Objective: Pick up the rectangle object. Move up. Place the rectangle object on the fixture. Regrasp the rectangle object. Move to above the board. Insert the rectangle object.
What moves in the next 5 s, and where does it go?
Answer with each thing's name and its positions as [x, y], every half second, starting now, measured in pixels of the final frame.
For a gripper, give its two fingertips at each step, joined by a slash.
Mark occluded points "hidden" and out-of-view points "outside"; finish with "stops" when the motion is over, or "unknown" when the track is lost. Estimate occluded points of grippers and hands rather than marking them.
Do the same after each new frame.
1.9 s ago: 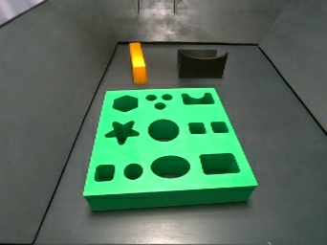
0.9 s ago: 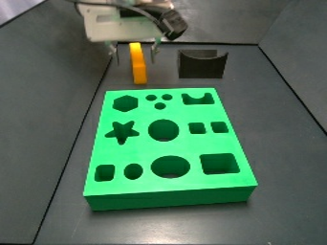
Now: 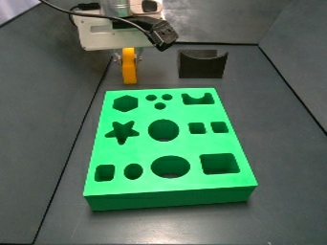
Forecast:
orange rectangular block: [129, 64] [128, 65] [127, 62] [125, 50] [123, 34] [124, 21] [127, 13] [141, 12] [155, 14] [170, 10] [183, 10]
gripper: [138, 70]/[124, 72] [136, 72]/[123, 73] [136, 71]/[123, 73] [135, 57]/[120, 58] [134, 42]/[118, 43] [131, 20]/[115, 21] [135, 14]/[119, 14] [151, 18]/[136, 17] [165, 19]/[150, 19] [180, 15]/[164, 15] [193, 11]/[177, 12]

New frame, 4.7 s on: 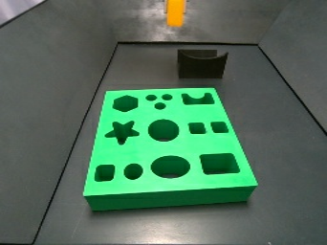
orange rectangular block: [176, 9] [189, 11] [198, 17] [204, 21] [205, 31] [204, 44] stops
gripper: [186, 13]/[170, 13] [199, 11]/[182, 11] [211, 10]/[194, 10] [220, 10]/[202, 9] [216, 32]/[200, 32] [215, 46]/[199, 46] [215, 47]/[200, 47] [229, 33]/[192, 33] [236, 1]/[196, 2] outside outside

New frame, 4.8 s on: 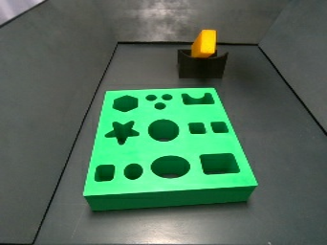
orange rectangular block: [204, 45] [204, 45] [204, 45] [204, 45] [204, 45] [204, 45] [204, 45] [204, 45] [207, 41] [211, 32] [216, 14]
gripper: outside outside outside outside outside outside [232, 4]/[195, 2] [226, 33]/[193, 34] [215, 49]/[201, 50] [224, 26]/[209, 27] outside

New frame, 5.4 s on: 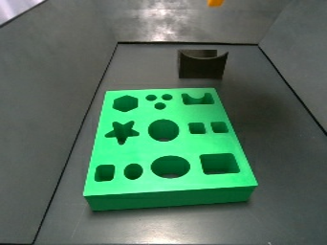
orange rectangular block: [221, 0] hidden hidden [189, 0] [171, 5] [162, 8] [162, 10] [167, 18] [170, 29] [185, 54] [200, 73]
gripper: outside outside outside outside outside outside outside outside outside [190, 37]/[173, 26] [211, 65]/[195, 50]

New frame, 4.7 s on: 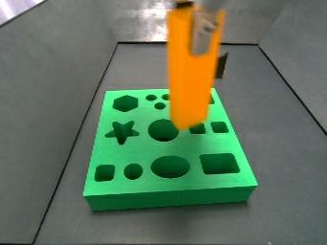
orange rectangular block: [194, 66] [204, 77] [217, 87] [231, 96] [235, 103] [232, 110] [232, 117] [231, 119] [231, 119] [230, 123] [226, 132]
gripper: [202, 53]/[184, 41] [210, 67]/[196, 51] [221, 82]/[207, 64] [240, 91]/[226, 72] [238, 96]/[227, 76] [237, 105]/[226, 84] [237, 114]/[225, 92] [236, 115]/[224, 93] [236, 114]/[225, 92] [234, 116]/[223, 95] [231, 123]/[220, 102]

